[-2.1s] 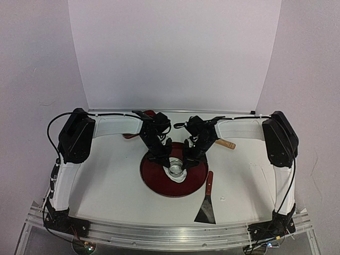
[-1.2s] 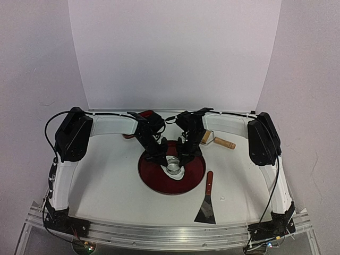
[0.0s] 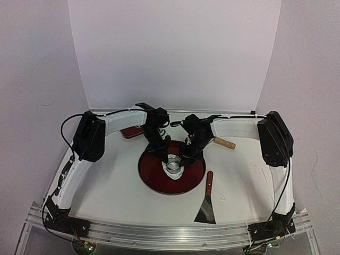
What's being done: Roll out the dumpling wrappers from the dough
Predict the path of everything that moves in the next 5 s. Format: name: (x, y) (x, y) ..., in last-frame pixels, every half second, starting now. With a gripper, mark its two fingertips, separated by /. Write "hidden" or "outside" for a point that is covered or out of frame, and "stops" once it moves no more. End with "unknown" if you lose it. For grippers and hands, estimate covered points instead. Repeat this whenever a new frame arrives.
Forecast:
left gripper: (166, 163)/(168, 161) (165, 164)/(167, 162) (165, 164)/(167, 162) (166, 165)/(168, 163) (165, 165)/(168, 163) (165, 165)/(167, 163) (169, 169)/(171, 167) (166, 165)/(168, 164) stops

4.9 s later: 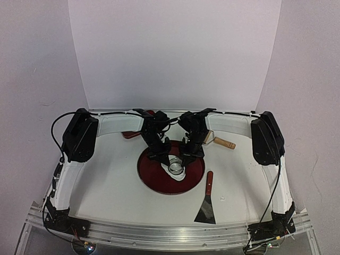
metal ring cutter: (176, 166) (176, 166) (176, 166) (175, 166) (175, 165) (175, 162) (176, 157) (176, 161) (176, 164) stops
round dough wrapper: (176, 168) (176, 168) (176, 168) (175, 168) (175, 167) (175, 164) (176, 159) (176, 163) (176, 166) stops
left gripper: (168, 166)/(170, 164) (168, 166)/(170, 164) (168, 165)/(170, 164) (167, 165)/(169, 163) (167, 164)/(169, 163) (167, 162)/(169, 160) (167, 156)/(169, 155) (167, 160)/(169, 159) (167, 163)/(169, 162) (160, 164)/(168, 163) (152, 162)/(164, 162)
right gripper: (181, 165)/(183, 167) (181, 165)/(183, 167) (181, 165)/(183, 166) (180, 164)/(183, 166) (180, 164)/(182, 165) (181, 161)/(183, 163) (181, 156)/(183, 157) (181, 159)/(183, 161) (181, 162)/(183, 164) (181, 160)/(187, 162) (181, 158)/(190, 159)

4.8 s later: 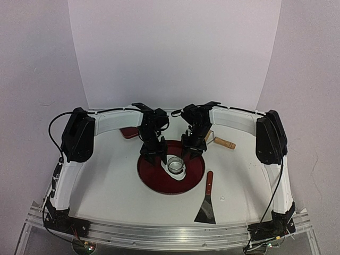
metal ring cutter: (176, 165) (176, 165) (175, 166) (173, 166) (173, 166) (173, 165) (174, 164) (180, 151) (185, 149) (192, 146) (196, 145)
white dough sheet: (174, 168) (174, 168) (173, 168) (172, 168) (172, 168) (173, 168) (174, 168) (172, 168) (172, 162) (167, 148) (170, 164)
round dough wrapper: (176, 167) (176, 167) (175, 168) (173, 168) (173, 168) (172, 166) (172, 165) (170, 167) (170, 161) (167, 146) (172, 164)
left gripper: (154, 164)/(166, 164) (149, 159)/(160, 157) (150, 158)/(161, 157) (155, 159)/(165, 158) (158, 160)/(167, 159) (161, 162)/(166, 161) (161, 163)/(165, 161) (158, 163)/(161, 162) (160, 154)/(163, 153) (160, 138)/(162, 136) (166, 160)/(168, 159)
right gripper: (182, 158)/(191, 159) (180, 159)/(187, 160) (179, 164)/(183, 165) (177, 167)/(183, 169) (177, 165)/(184, 168) (178, 165)/(182, 167) (178, 165)/(181, 167) (186, 151)/(188, 153) (190, 149)/(192, 150) (198, 147)/(200, 149) (202, 146)/(204, 147)

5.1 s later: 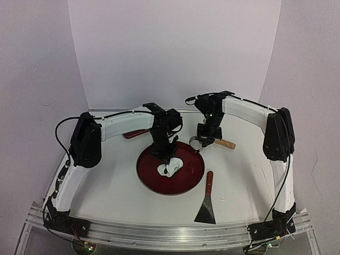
metal ring cutter: (196, 145) (195, 149) (193, 155) (192, 158) stops
white dough sheet: (171, 167) (169, 165) (171, 167) (173, 168) (175, 166) (175, 173) (175, 174) (175, 174) (175, 174) (175, 171) (175, 168)
round dough wrapper: (173, 167) (171, 165) (173, 167) (176, 167) (180, 165) (180, 173) (180, 174) (180, 174) (180, 174) (180, 172) (179, 171)
left gripper: (167, 164)/(169, 163) (164, 161)/(166, 160) (167, 163)/(170, 162) (172, 164)/(174, 163) (177, 160)/(179, 158) (175, 170)/(177, 168) (174, 172)/(176, 171) (174, 172)/(176, 171) (174, 173)/(176, 171) (173, 168)/(176, 167) (172, 164)/(174, 162)
right gripper: (202, 146)/(204, 147) (200, 151)/(202, 152) (196, 153)/(202, 156) (193, 154)/(200, 157) (193, 156)/(195, 158) (184, 170)/(186, 173) (183, 171)/(186, 173) (183, 173)/(186, 175) (183, 175)/(186, 177) stops

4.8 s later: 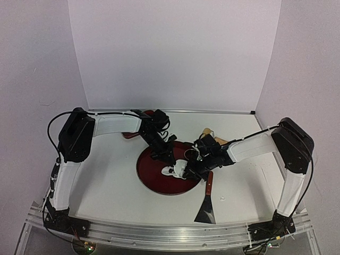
white dough sheet: (175, 169) (174, 167) (168, 160) (161, 157) (155, 155) (137, 141) (105, 147) (103, 167) (110, 171) stops
round dough wrapper: (180, 170) (178, 172) (177, 174) (175, 175) stops
left gripper: (173, 165)/(175, 164) (171, 161)/(173, 159) (163, 151)/(165, 149) (154, 145)/(156, 143) (150, 143)/(152, 142) (131, 131)/(133, 130) (101, 137)/(103, 136) (96, 147)/(109, 147) (103, 145)/(122, 143) (108, 152)/(126, 151) (112, 167)/(125, 166)
right gripper: (183, 176)/(185, 178) (181, 176)/(183, 178) (179, 177)/(182, 178) (179, 177)/(181, 178) (174, 167)/(176, 168) (181, 151)/(184, 152) (197, 144)/(202, 145) (205, 149)/(217, 152) (206, 158)/(220, 162) (205, 165)/(220, 168) (208, 166)/(223, 168)

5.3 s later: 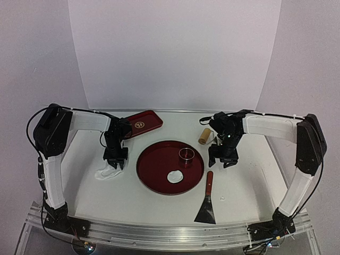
white dough sheet: (109, 170) (126, 146) (153, 140) (153, 149) (147, 151) (143, 151) (144, 154) (143, 158) stops
left gripper: (116, 169)/(122, 169) (129, 141)/(133, 141) (156, 135)/(159, 134) (153, 142)/(159, 142) (142, 145)/(157, 148) (139, 145)/(159, 152) (142, 150)/(161, 158) (134, 152)/(151, 158) (134, 141)/(154, 144) (132, 136)/(152, 137) (131, 136)/(150, 137)
right gripper: (209, 167)/(224, 168) (210, 166)/(225, 167) (211, 166)/(225, 167) (211, 166)/(226, 167) (212, 166)/(227, 167) (210, 164)/(225, 165) (210, 165)/(225, 166) (209, 164)/(224, 165) (206, 164)/(218, 165) (205, 171)/(216, 172) (205, 176)/(216, 177)

